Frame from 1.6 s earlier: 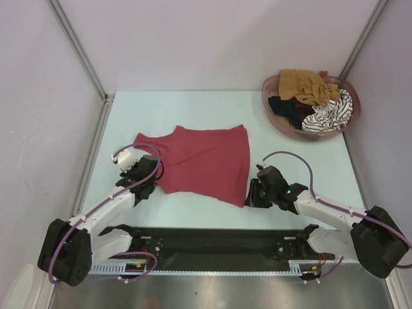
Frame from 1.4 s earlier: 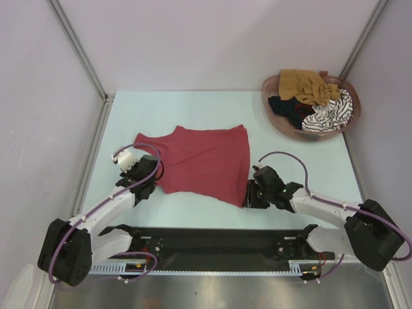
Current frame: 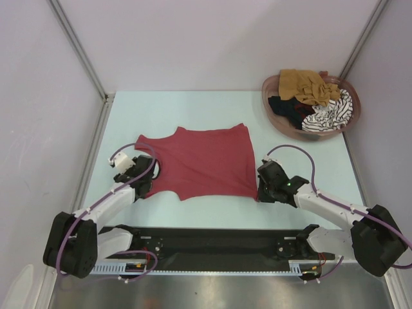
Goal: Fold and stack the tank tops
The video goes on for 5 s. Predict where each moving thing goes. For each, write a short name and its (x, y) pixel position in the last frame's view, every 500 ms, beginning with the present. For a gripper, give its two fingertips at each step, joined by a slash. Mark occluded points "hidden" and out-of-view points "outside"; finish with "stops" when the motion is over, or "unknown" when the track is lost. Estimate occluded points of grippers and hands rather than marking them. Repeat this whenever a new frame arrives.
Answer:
robot's left gripper: (131, 184)/(142, 173) (128, 190)/(139, 175) (134, 195)/(140, 187) (141, 187)/(141, 187) (125, 181)/(130, 176) (134, 176)/(153, 166) (166, 198)/(182, 195) (178, 203)/(189, 202) (177, 204)/(177, 204) (171, 204)/(171, 204) (171, 204)/(171, 204)
robot's right gripper: (259, 198)/(259, 198) (258, 199)/(258, 199) (257, 199)/(257, 199) (257, 199)/(257, 199) (255, 201)/(255, 201) (255, 203)/(255, 203) (255, 200)/(259, 201) (255, 202)/(258, 202) (252, 203)/(259, 203) (250, 206)/(255, 206) (249, 207)/(249, 207)

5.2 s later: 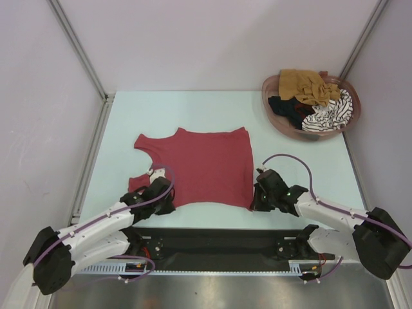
red tank top: (198, 168) (198, 167) (199, 164) (200, 161) stops
robot's left gripper: (172, 207)/(172, 207) (172, 200)/(172, 200) (170, 186)/(170, 186) (170, 177)/(170, 177) (169, 170)/(169, 170) (172, 167)/(172, 167) (170, 167)/(174, 166) (166, 160)/(176, 157) (172, 160)/(180, 158) (179, 162)/(185, 161) (177, 163)/(183, 161)
robot's right gripper: (251, 207)/(251, 207) (251, 200)/(251, 200) (253, 187)/(253, 187) (252, 176)/(252, 176) (249, 165)/(249, 165) (252, 165)/(252, 165) (253, 164)/(254, 164) (252, 156)/(257, 157) (250, 158)/(252, 158) (249, 165)/(249, 165) (248, 157)/(248, 157)

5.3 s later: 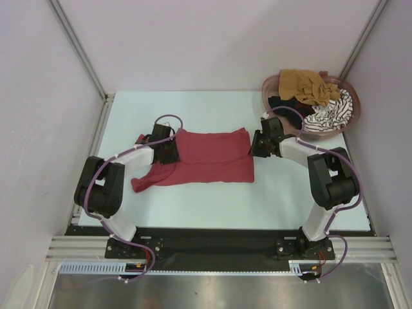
robot's left gripper: (173, 161)/(179, 159) (162, 127)/(175, 123) (168, 130)/(181, 128) (170, 129)/(183, 127) (171, 131)/(184, 129) (173, 130)/(185, 128) (179, 127)/(183, 126) (177, 131)/(183, 129) (182, 129)/(182, 129) (179, 129)/(179, 129) (175, 132)/(175, 132)
robot's right gripper: (250, 153)/(252, 154) (245, 127)/(255, 129) (243, 127)/(252, 129) (244, 128)/(244, 128) (248, 127)/(248, 127) (248, 121)/(248, 121) (247, 121)/(247, 121) (246, 121)/(246, 121) (246, 121)/(246, 121) (249, 127)/(249, 127) (251, 130)/(251, 130)

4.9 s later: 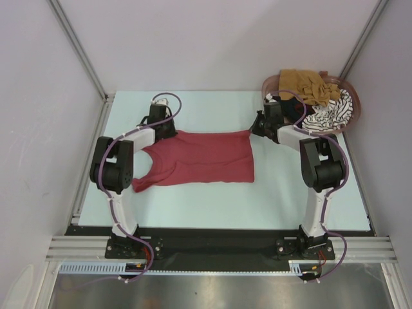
robot's left gripper: (175, 132)/(175, 132) (176, 131)/(176, 131) (175, 134)/(175, 134) (173, 142)/(173, 142) (173, 150)/(173, 150) (174, 158)/(174, 158) (173, 164)/(173, 164) (172, 166)/(172, 166) (172, 166)/(173, 166) (165, 166)/(172, 164) (148, 162)/(162, 156)
robot's right gripper: (251, 130)/(251, 130) (251, 131)/(251, 131) (253, 134)/(253, 134) (254, 140)/(254, 140) (255, 149)/(255, 149) (257, 154)/(257, 154) (257, 160)/(257, 160) (259, 164)/(260, 165) (249, 154)/(257, 156) (246, 158)/(254, 160) (249, 159)/(249, 159)

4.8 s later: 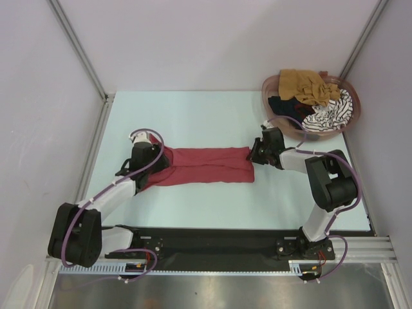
robot's left gripper: (157, 163)/(167, 159) (130, 144)/(147, 132) (137, 142)/(150, 134) (140, 136)/(150, 131) (147, 140)/(147, 140) (137, 147)/(137, 147) (132, 160)/(139, 155) (121, 161)/(135, 149) (120, 172)/(136, 157) (123, 190)/(137, 175) (136, 189)/(139, 186)

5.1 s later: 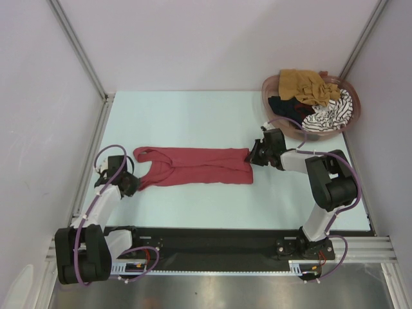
robot's left gripper: (137, 186)/(137, 186) (129, 177)/(129, 177) (124, 183)/(130, 174) (127, 175)/(141, 160) (156, 187)/(167, 176) (159, 186)/(169, 175) (149, 175)/(158, 164) (153, 154)/(161, 146) (183, 140)/(191, 134) (181, 130)/(195, 123) (164, 145)/(179, 138)
robot's right gripper: (246, 160)/(246, 160) (246, 161)/(246, 161) (245, 161)/(245, 161) (245, 161)/(245, 161) (245, 161)/(245, 161) (245, 161)/(245, 161) (244, 161)/(244, 161) (236, 182)/(236, 182) (204, 209)/(204, 209) (208, 198)/(214, 198) (217, 160)/(222, 161)

